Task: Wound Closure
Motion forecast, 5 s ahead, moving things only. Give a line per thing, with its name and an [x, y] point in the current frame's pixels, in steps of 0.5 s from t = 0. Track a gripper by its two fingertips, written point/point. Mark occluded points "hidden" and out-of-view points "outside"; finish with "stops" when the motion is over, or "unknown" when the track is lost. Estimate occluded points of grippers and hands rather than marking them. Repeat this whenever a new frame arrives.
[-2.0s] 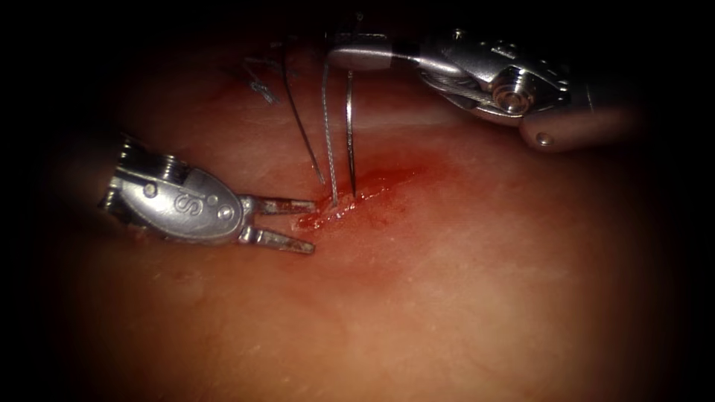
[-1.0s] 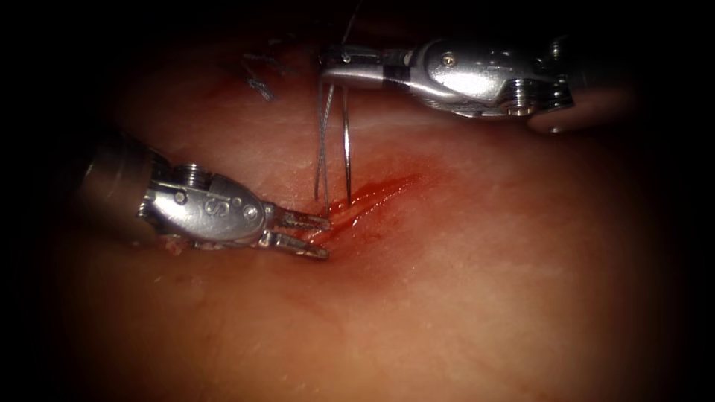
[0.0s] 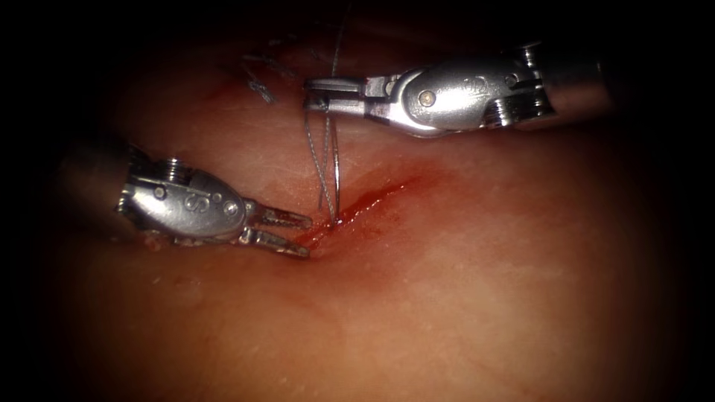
curved suture needle: [334, 162] [331, 174] [333, 174] [336, 162] [325, 169] [324, 171] [324, 175] [324, 181] [324, 186] [323, 194] [327, 205]
gray braided suture thread: [323, 140] [318, 146] [320, 147] [318, 142] [304, 141] [301, 140] [300, 139] [299, 139] [297, 138] [293, 137] [292, 142]
left gripper: [311, 222]/[308, 254] [313, 227]/[311, 258] [303, 233]/[302, 266] [347, 259]/[346, 291] [351, 265]/[350, 298] [350, 269]/[348, 301] [348, 271]/[346, 302] [346, 273]/[343, 303] [344, 275]/[341, 304] stops
right gripper: [305, 85]/[305, 103] [299, 106]/[298, 127] [304, 109]/[303, 130] [309, 94]/[310, 114] [296, 107]/[297, 128] [294, 105]/[296, 127] [293, 107]/[296, 129] [291, 110]/[294, 133] [288, 114]/[293, 137] [285, 133]/[289, 149] [294, 170]/[297, 183]

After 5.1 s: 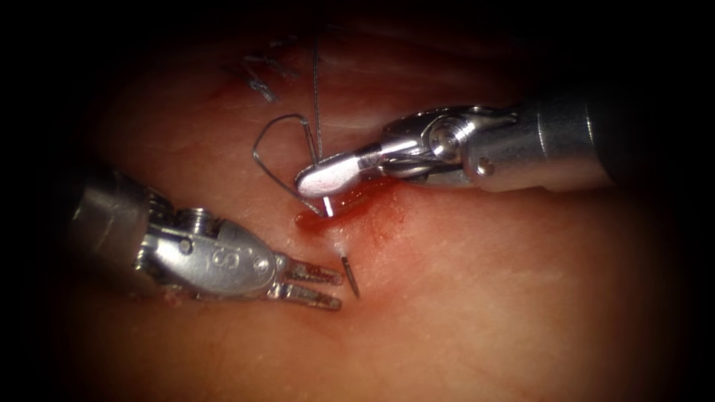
curved suture needle: [328, 208] [330, 211] [335, 208] [339, 202] [343, 206] [336, 214] [330, 277] [263, 209] [195, 116] [168, 71] [160, 68]
gray braided suture thread: [292, 143] [293, 143] [298, 139] [295, 142] [296, 147] [301, 156] [325, 167] [328, 155] [315, 145] [305, 137] [301, 133]
left gripper: [342, 279]/[341, 305] [335, 275]/[334, 302] [322, 258]/[320, 289] [366, 230]/[368, 293] [383, 234]/[385, 266] [371, 246]/[375, 266] [367, 315]/[363, 340] [299, 226]/[293, 256] [224, 102]/[218, 131] [187, 53]/[182, 80] [182, 52]/[177, 77]
right gripper: [296, 179]/[299, 191] [298, 172]/[315, 211] [336, 133]/[356, 174] [360, 119]/[381, 159] [361, 120]/[381, 161] [360, 124]/[382, 165] [359, 135]/[381, 176] [356, 174]/[365, 194] [346, 200]/[349, 217] [343, 176]/[350, 229] [320, 204]/[323, 226]

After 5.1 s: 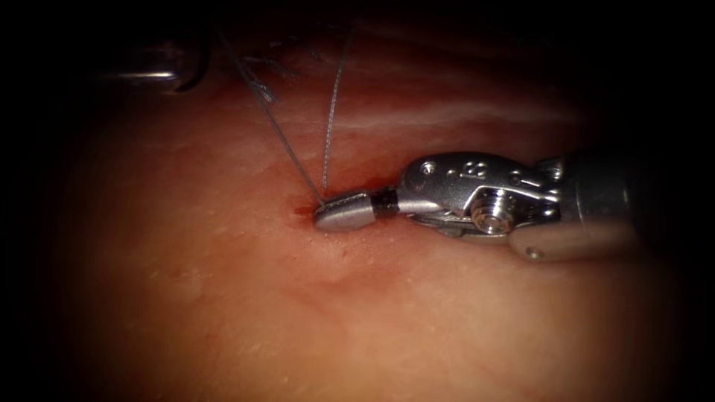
curved suture needle: [160, 69] [179, 105] [182, 106] [156, 85] [153, 85] [162, 95] [164, 101] [163, 105] [164, 108] [166, 111] [168, 114]
gray braided suture thread: [301, 133] [316, 159] [316, 160] [308, 147] [305, 143] [312, 166] [299, 168] [283, 161] [272, 158] [269, 163] [265, 168]
left gripper: [182, 54]/[178, 79] [212, 98]/[210, 125] [214, 99]/[211, 126] [184, 76]/[180, 102] [182, 78]/[180, 103] [195, 90]/[192, 114] [197, 98]/[195, 121] [196, 102]/[194, 126] [196, 107]/[194, 131] [198, 110]/[196, 135] [200, 114]/[198, 139]
right gripper: [314, 212]/[316, 224] [360, 267]/[362, 280] [354, 263]/[356, 292] [354, 197]/[354, 261] [322, 208]/[323, 233] [351, 290]/[353, 309] [334, 277]/[336, 295] [322, 239]/[324, 254] [329, 215]/[330, 240] [364, 214]/[364, 267] [399, 213]/[397, 294]

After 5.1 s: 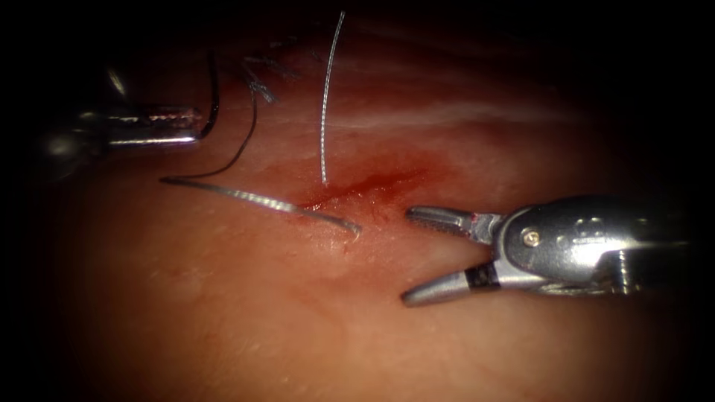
curved suture needle: [169, 115] [167, 115] [149, 108] [134, 101] [156, 115] [134, 98] hidden hidden hidden hidden hidden
gray braided suture thread: [265, 169] [270, 169] [267, 181] [246, 192] [236, 174] [234, 174] [233, 173] [232, 172] [233, 173] [235, 175] [235, 164]
left gripper: [200, 115]/[199, 140] [199, 116]/[197, 141] [174, 108]/[173, 132] [147, 99]/[148, 130] [162, 108]/[169, 163] [116, 89]/[117, 135] [80, 103]/[89, 146] [79, 138]/[94, 227] [129, 147]/[139, 255] [190, 147]/[191, 265] [147, 155]/[149, 241]
right gripper: [406, 213]/[403, 299] [341, 203]/[335, 259] [340, 236]/[341, 282] [368, 234]/[372, 322] [404, 254]/[410, 341] [401, 256]/[407, 343] [400, 258]/[406, 346] [402, 260]/[408, 348] [401, 257]/[408, 348] [400, 254]/[407, 347] [399, 252]/[407, 347]

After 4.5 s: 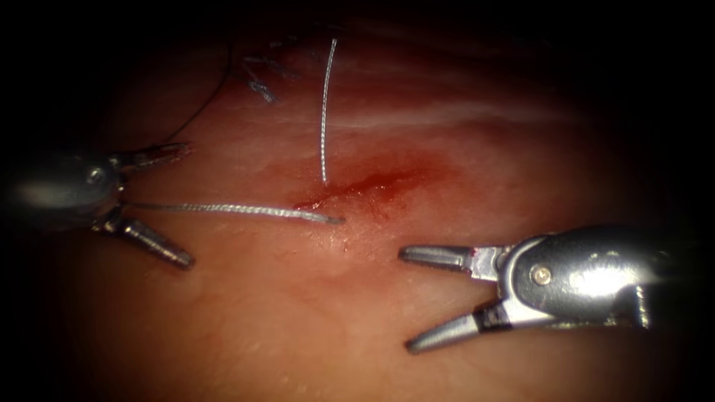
gray braided suture thread: [235, 175] [235, 164] [246, 157] [277, 173] [290, 186] [290, 193] [301, 195] [322, 202] [338, 206] [339, 203] [335, 199]
left gripper: [190, 147]/[191, 265] [147, 155]/[149, 241] [159, 177]/[159, 195] [248, 206]/[251, 224] [284, 212]/[288, 232] [286, 212]/[288, 232] [250, 133]/[260, 259] [229, 78]/[235, 257] [265, 85]/[259, 228] [280, 124]/[273, 210] [269, 180]/[267, 197]
right gripper: [400, 254]/[407, 347] [399, 252]/[407, 347] [399, 223]/[404, 325] [363, 156]/[356, 265] [319, 166]/[313, 250] [311, 208]/[310, 239] [362, 223]/[362, 243] [425, 228]/[425, 249] [458, 224]/[459, 244] [461, 222]/[461, 241] [454, 222]/[454, 240]

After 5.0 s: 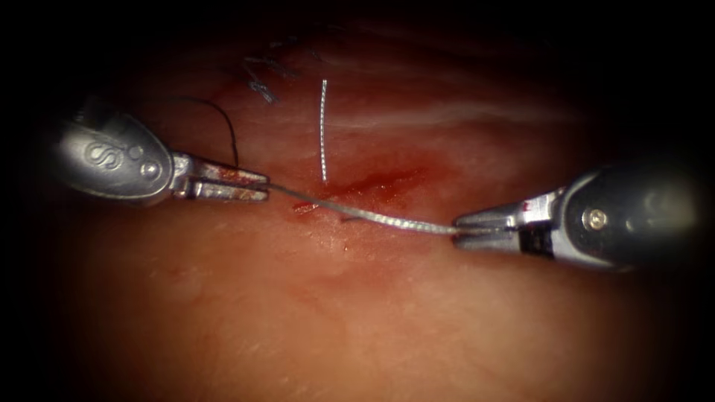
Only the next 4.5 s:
gray braided suture thread: [335, 199] [357, 163] [354, 159] [380, 148] [371, 154] [362, 159] [351, 164] [336, 165] [321, 163] [335, 171]
left gripper: [269, 180]/[267, 197] [250, 141]/[249, 157] [247, 142]/[246, 159] [297, 123]/[296, 138] [310, 156]/[310, 172] [324, 189]/[324, 205] [319, 198]/[318, 215] [296, 154]/[295, 170] [284, 88]/[284, 104] [307, 113]/[306, 129]
right gripper: [454, 222]/[454, 240] [466, 179]/[474, 281] [571, 93]/[592, 195] [450, 114]/[450, 132] [388, 106]/[385, 138] [326, 98]/[320, 145] [288, 102]/[281, 160] [283, 131]/[278, 191] [273, 168]/[269, 222] [268, 175]/[267, 225]

